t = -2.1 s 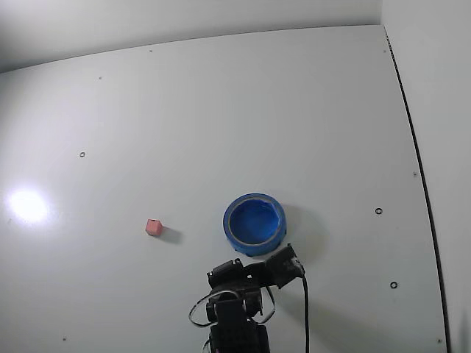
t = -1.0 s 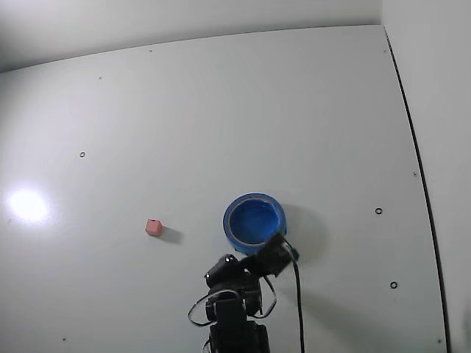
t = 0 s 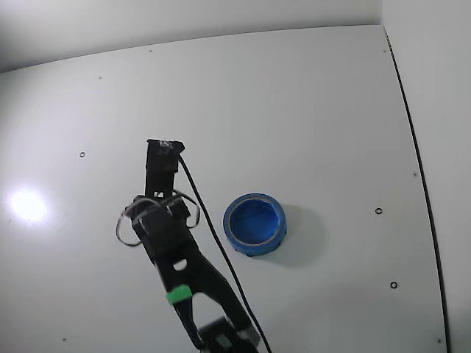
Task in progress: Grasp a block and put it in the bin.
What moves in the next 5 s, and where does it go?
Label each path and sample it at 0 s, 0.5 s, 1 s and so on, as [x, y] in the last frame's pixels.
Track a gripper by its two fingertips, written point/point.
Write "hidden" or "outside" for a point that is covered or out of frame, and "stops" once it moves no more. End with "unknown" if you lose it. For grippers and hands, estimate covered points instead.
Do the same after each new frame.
gripper: [159, 203]/[146, 234] [162, 209]/[150, 238] [162, 207]/[150, 236] [162, 207]/[150, 236] [169, 219]/[157, 247] [169, 219]/[166, 227] [155, 194]/[148, 201] [207, 169]/[197, 174] [264, 209]/[254, 210] [231, 217]/[222, 221] [236, 216]/[227, 220]

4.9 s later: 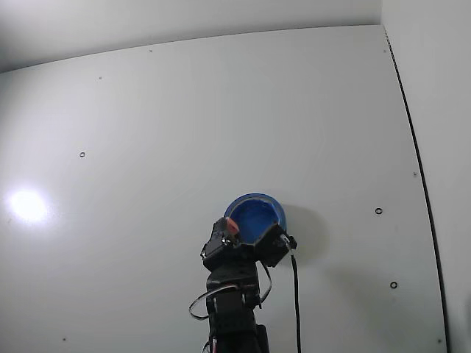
pink cube: [230, 227] [249, 224] [246, 208] [246, 207] hidden hidden hidden [249, 229] stops
gripper: [230, 218]/[221, 221] [250, 215]/[241, 218] [246, 193]/[237, 197] [248, 196]/[238, 200] [248, 196]/[235, 201] [258, 171]/[255, 171] [273, 196]/[270, 195] [275, 269]/[272, 268] [275, 268]/[274, 268] [251, 267]/[251, 267] [250, 267]/[249, 267]

